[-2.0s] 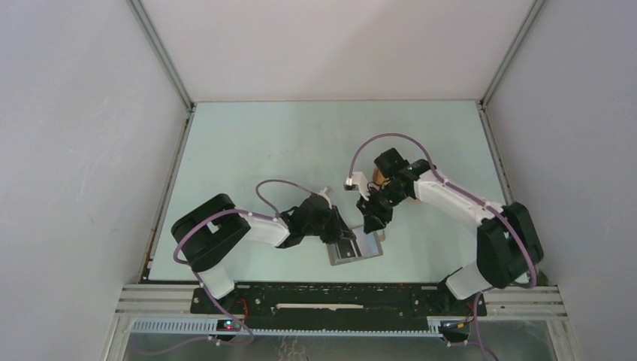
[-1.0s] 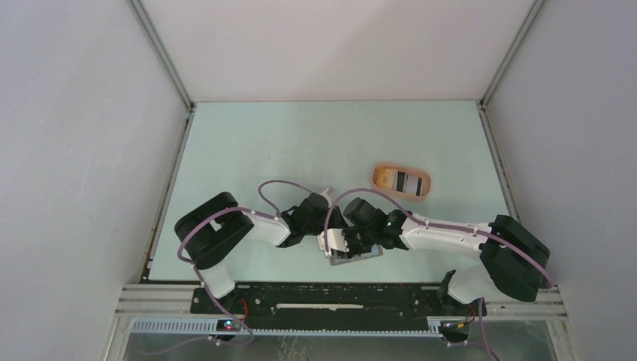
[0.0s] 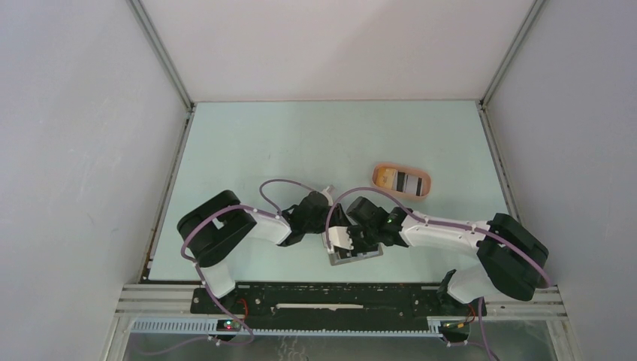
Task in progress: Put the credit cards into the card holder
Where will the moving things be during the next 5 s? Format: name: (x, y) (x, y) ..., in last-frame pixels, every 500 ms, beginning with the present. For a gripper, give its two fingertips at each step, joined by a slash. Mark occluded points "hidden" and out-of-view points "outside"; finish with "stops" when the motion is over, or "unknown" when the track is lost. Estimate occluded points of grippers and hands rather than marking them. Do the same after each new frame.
robot's left gripper: (355, 239)/(360, 237) (354, 237)/(360, 235) (340, 238)/(347, 236) (338, 233)/(346, 235) (331, 236)/(338, 238) (332, 246)/(339, 249) (333, 249)/(340, 251) stops
robot's right gripper: (357, 246)/(356, 244) (364, 243)/(363, 238) (363, 226)/(366, 215) (364, 230)/(370, 224) (365, 231)/(372, 227) (366, 232)/(372, 228) (366, 233)/(372, 230) (365, 234)/(370, 232) (370, 232)/(376, 229) stops

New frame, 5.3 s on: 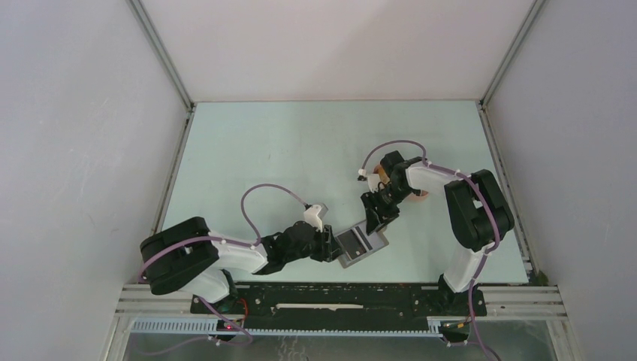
robot's left gripper: (337, 248)/(344, 250) (338, 247)/(345, 249) (338, 247)/(346, 249) (338, 247)/(346, 249) (339, 247)/(346, 249) (338, 247)/(346, 249) (338, 244)/(345, 245) (342, 240)/(350, 241) (345, 240)/(352, 241) (346, 237)/(353, 238) (348, 233)/(357, 233)
robot's right gripper: (368, 233)/(376, 229) (366, 233)/(372, 231) (371, 229)/(378, 226) (370, 230)/(378, 227) (370, 227)/(376, 226) (368, 228)/(371, 227) (367, 229)/(369, 229) (366, 231)/(367, 231) (365, 232)/(365, 232) (362, 236)/(363, 236) (361, 237)/(361, 237)

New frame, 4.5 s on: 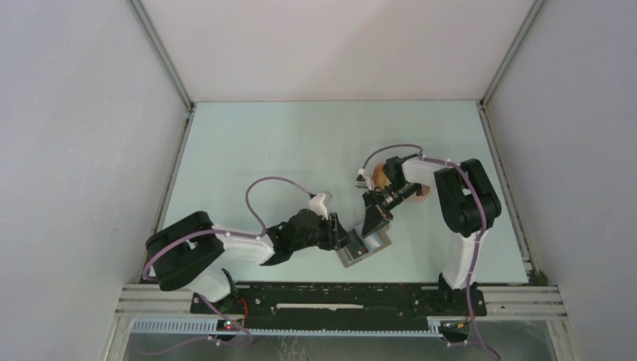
robot's left gripper: (346, 237)/(353, 238) (348, 233)/(357, 233) (350, 234)/(358, 234) (348, 236)/(355, 236) (349, 236)/(356, 236) (349, 236)/(356, 236) (349, 236)/(356, 236) (349, 236)/(356, 236) (348, 236)/(355, 236) (341, 238)/(348, 238) (331, 240)/(339, 240)
robot's right gripper: (362, 236)/(363, 236) (361, 237)/(361, 237) (363, 238)/(363, 238) (363, 238)/(364, 238) (366, 228)/(368, 225) (364, 253)/(363, 236) (365, 255)/(363, 236) (365, 252)/(364, 235) (368, 247)/(369, 232) (372, 238)/(376, 223) (369, 237)/(372, 224)

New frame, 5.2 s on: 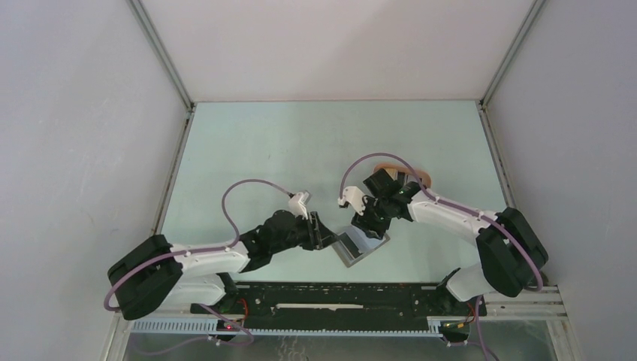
robot's left gripper: (331, 236)/(338, 236) (330, 246)/(333, 246) (338, 248)/(341, 247) (336, 244)/(340, 244) (326, 219)/(332, 221) (286, 174)/(313, 183) (275, 171)/(303, 184) stops
robot's right gripper: (368, 236)/(372, 223) (366, 232)/(368, 225) (355, 244)/(355, 244) (356, 239)/(356, 237) (376, 201)/(387, 180) (385, 169)/(401, 168) (386, 173)/(398, 179) (386, 173)/(399, 179) (382, 172)/(393, 179) (380, 170)/(388, 177) (375, 175)/(383, 183)

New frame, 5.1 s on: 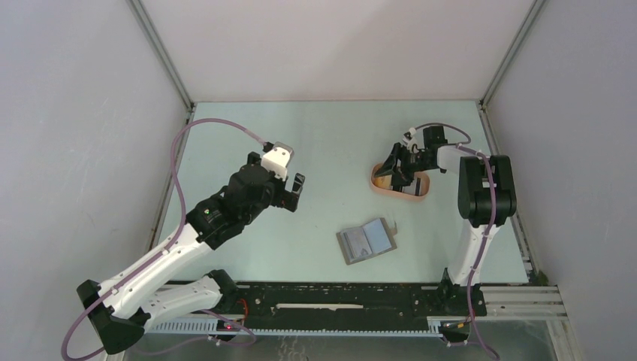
white credit card: (402, 182) (402, 182) (402, 182) (402, 182) (402, 178) (405, 177) (404, 172) (371, 194) (368, 200) (366, 205) (366, 219)
robot's left gripper: (272, 173)/(300, 186) (272, 173)/(300, 186) (273, 173)/(301, 187) (273, 174)/(301, 187) (273, 174)/(301, 188) (274, 175)/(302, 189) (300, 193)/(321, 205) (339, 204)/(352, 217) (358, 200)/(363, 207) (364, 207)/(364, 207) (361, 223)/(361, 223)
robot's right gripper: (375, 175)/(383, 183) (378, 173)/(385, 181) (384, 173)/(390, 181) (390, 176)/(394, 181) (395, 180)/(396, 180) (404, 180)/(404, 180) (405, 177)/(405, 177) (372, 201)/(372, 201) (369, 206)/(369, 206) (370, 212)/(369, 205) (372, 214)/(370, 206)

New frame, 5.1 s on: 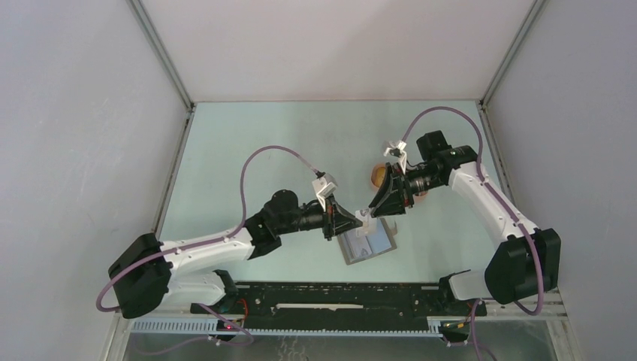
white credit card: (366, 221) (367, 224) (371, 222) (375, 223) (375, 227) (375, 231) (376, 235) (373, 238) (370, 239) (368, 241) (366, 243)
robot's left gripper: (362, 222)/(362, 222) (355, 215)/(359, 221) (348, 226)/(351, 229) (356, 237)/(357, 238) (352, 242)/(353, 242) stops
robot's right gripper: (371, 214)/(369, 207) (371, 212)/(371, 212) (376, 212)/(376, 212) (380, 212)/(380, 212) (378, 217)/(378, 217) (378, 220)/(378, 220) (380, 223)/(380, 223) (377, 224)/(377, 224) (374, 228)/(374, 228) (374, 230)/(374, 230) (369, 230)/(369, 230)

